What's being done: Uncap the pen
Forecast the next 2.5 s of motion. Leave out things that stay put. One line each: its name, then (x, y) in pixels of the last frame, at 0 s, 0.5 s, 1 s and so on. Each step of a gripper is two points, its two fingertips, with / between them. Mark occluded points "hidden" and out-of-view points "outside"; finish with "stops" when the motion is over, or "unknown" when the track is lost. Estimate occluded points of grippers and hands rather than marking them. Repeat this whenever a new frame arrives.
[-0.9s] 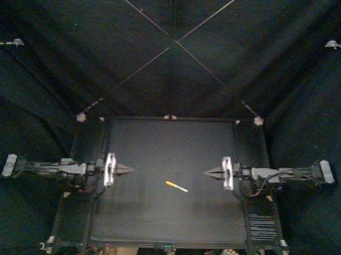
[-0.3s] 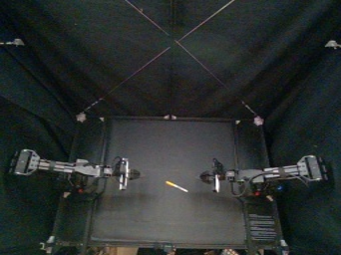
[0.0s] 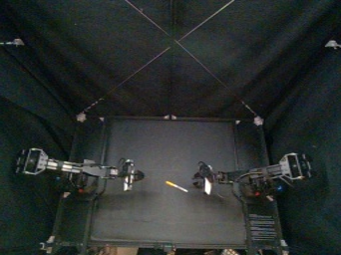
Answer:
white pen with orange cap: (177, 187) (177, 187) (176, 187) (174, 184) (171, 181) (170, 180)
robot's left gripper: (148, 176)/(148, 181) (152, 175)/(152, 184) (155, 175)/(154, 184) (160, 174)/(159, 186) (163, 176)/(162, 188) (164, 177)/(163, 187)
robot's right gripper: (193, 193)/(195, 182) (187, 197)/(188, 187) (188, 195)/(188, 189) (185, 188)/(185, 183) (181, 186)/(181, 181) (181, 186)/(181, 181)

